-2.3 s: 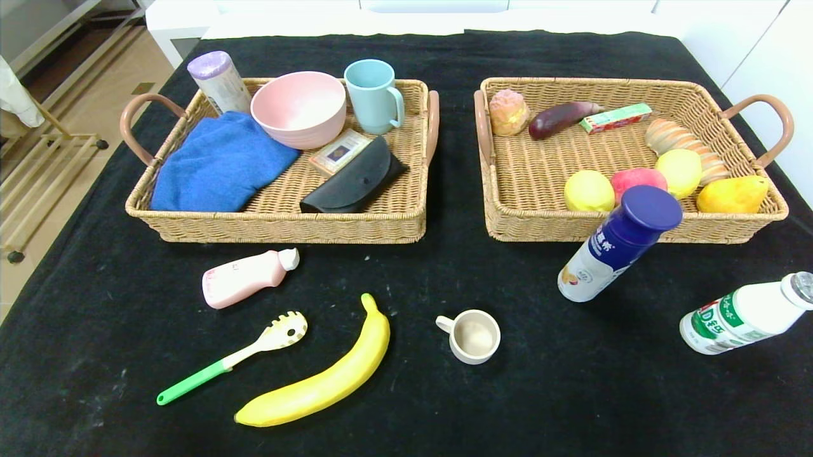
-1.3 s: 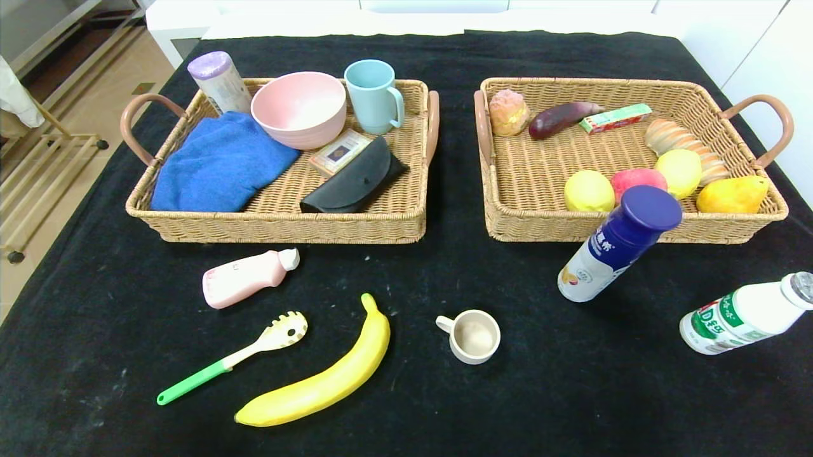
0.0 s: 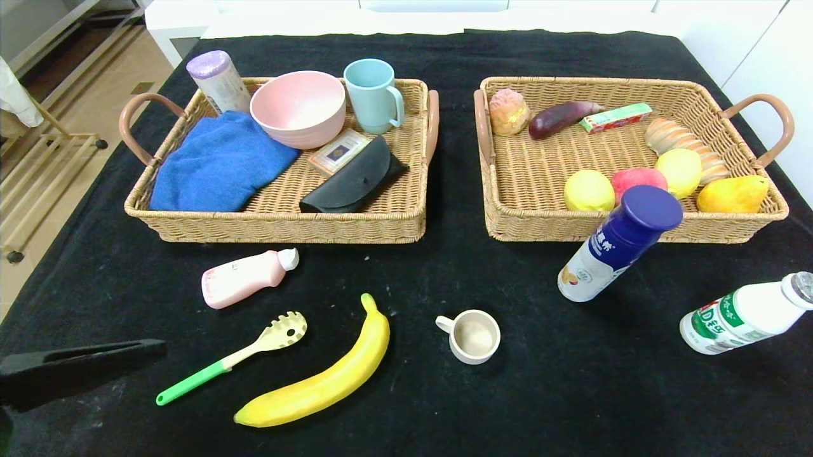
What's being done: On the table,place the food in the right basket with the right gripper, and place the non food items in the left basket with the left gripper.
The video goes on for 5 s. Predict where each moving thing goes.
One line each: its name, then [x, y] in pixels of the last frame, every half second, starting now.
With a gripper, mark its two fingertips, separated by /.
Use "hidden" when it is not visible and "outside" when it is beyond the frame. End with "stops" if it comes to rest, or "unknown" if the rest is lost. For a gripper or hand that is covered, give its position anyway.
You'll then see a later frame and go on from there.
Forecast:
left gripper: [165, 347]/[191, 456] [255, 329]/[293, 434] [276, 327]/[317, 431] [280, 330]/[322, 433] [284, 334]/[326, 436] [283, 334]/[325, 439] [275, 330]/[320, 432] [273, 331]/[318, 434] stops
right gripper: outside outside outside outside outside [782, 350]/[812, 319] [745, 327]/[807, 297] [717, 306]/[784, 280] [704, 301]/[772, 279] [712, 304]/[758, 285] [716, 305]/[752, 287]

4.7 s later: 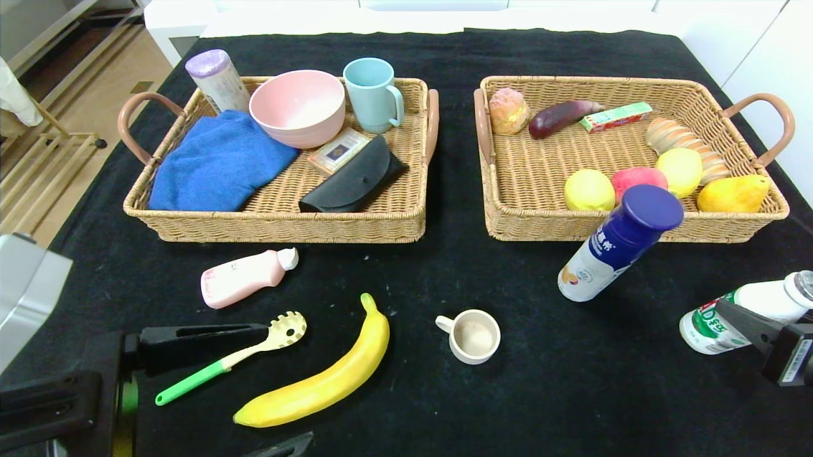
white drink bottle with green label: [748, 314] [751, 312] [767, 293] [769, 195] [732, 113] [688, 91] [654, 103] [632, 125] [612, 162] [608, 179] [607, 178]
yellow lemon: [589, 192] [589, 192] [589, 192] [589, 192] [589, 192] [589, 192] [589, 192] [589, 192] [578, 193] [561, 194] [564, 194]
right gripper: [716, 305]/[752, 287] [720, 303]/[756, 285] [743, 281]/[777, 264] [758, 175]/[785, 163] [713, 96]/[741, 87] [660, 80]/[690, 72] [626, 98]/[656, 89] [613, 107]/[649, 94] [607, 108]/[656, 90] [621, 117]/[674, 99] [671, 146]/[725, 129]

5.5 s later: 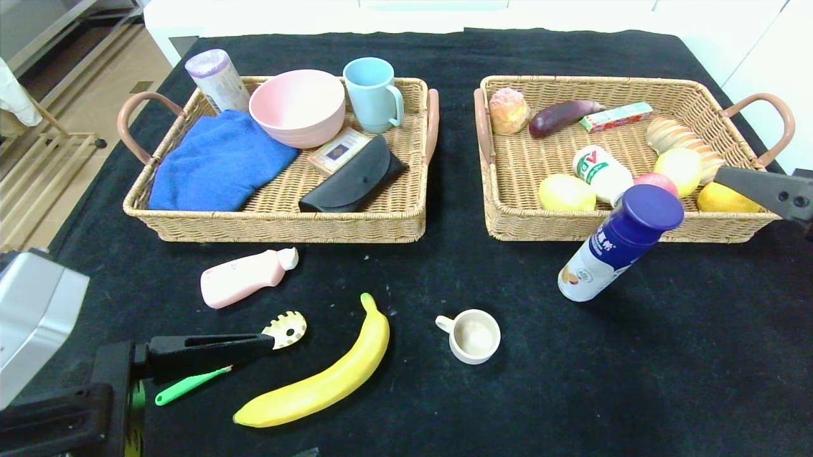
blue and white bottle: [617, 245] [617, 245] [617, 245] [617, 245] [617, 245] [617, 245] [617, 245] [614, 246] [615, 247] [627, 223] [640, 194]
right gripper: [718, 173]/[774, 157] [734, 272]/[802, 257] [709, 343]/[763, 305] [652, 312]/[710, 278] [611, 291]/[673, 260] [590, 273]/[654, 246] [568, 256]/[634, 232] [579, 249]/[620, 231] [584, 248]/[621, 230] [594, 224]/[631, 207] [605, 196]/[642, 181]

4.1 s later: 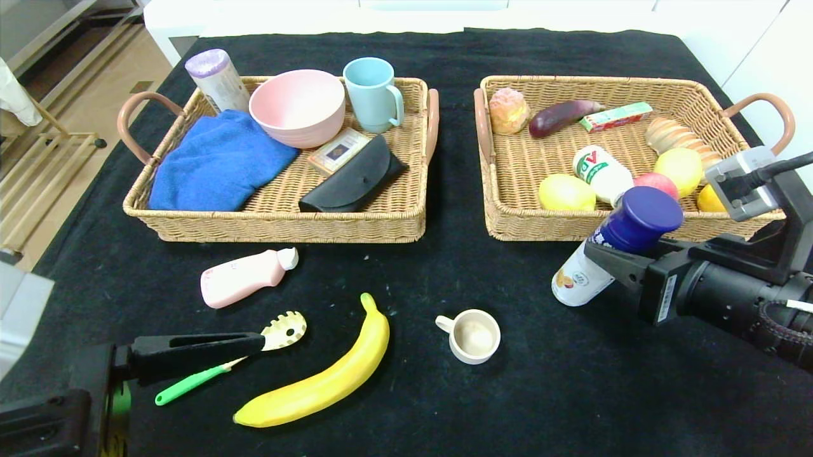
blue and white bottle: [615, 248] [628, 219] [642, 190] [648, 153] [603, 107] [570, 102] [565, 112] [560, 122] [549, 131] [538, 139] [536, 141]
right gripper: [584, 248]/[621, 230] [595, 220]/[633, 203] [606, 192]/[644, 177] [611, 155]/[650, 143] [569, 108]/[606, 98] [542, 100]/[578, 91] [538, 110]/[575, 100] [534, 121]/[573, 109] [538, 140]/[589, 126] [543, 160]/[605, 143] [584, 238]/[654, 211]

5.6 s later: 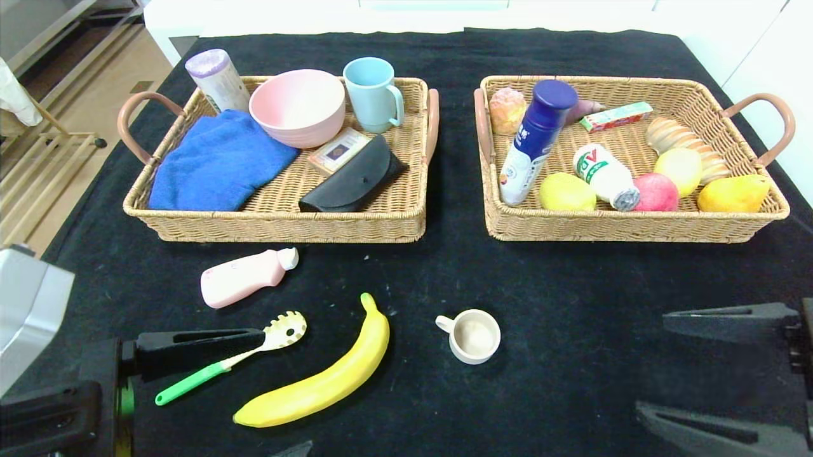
left gripper: [266, 335]/[311, 444] [232, 327]/[293, 408] [212, 299]/[282, 357] [216, 281]/[278, 330] [222, 267]/[277, 310] [230, 259]/[280, 300] [227, 254]/[276, 294] [230, 253]/[278, 292] [237, 253]/[283, 290] [244, 253]/[289, 289] [248, 257]/[283, 285]
right gripper: [635, 409]/[662, 320] [630, 449]/[654, 345] [647, 456]/[668, 349] [666, 456]/[685, 343] [678, 456]/[696, 338] [680, 456]/[698, 337] [678, 456]/[696, 337] [676, 456]/[693, 339] [673, 456]/[691, 341] [670, 456]/[688, 343] [668, 456]/[685, 345]

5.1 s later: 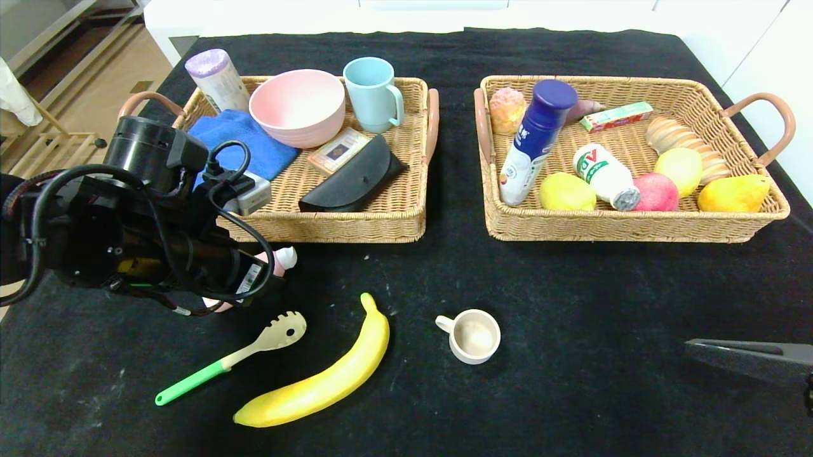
small pink bottle: [246, 279] [237, 290] [240, 292] [244, 294] [250, 278] [255, 258] [255, 206] [268, 152] [310, 135] [322, 136] [329, 137]
left gripper: [249, 259]/[280, 284] [244, 261]/[268, 280] [248, 263]/[272, 280] [254, 264]/[279, 281] [258, 250]/[284, 266] [258, 233]/[281, 246] [258, 180]/[280, 192] [271, 126]/[292, 134] [309, 105]/[332, 114] [320, 109]/[343, 117] [327, 110]/[351, 119]

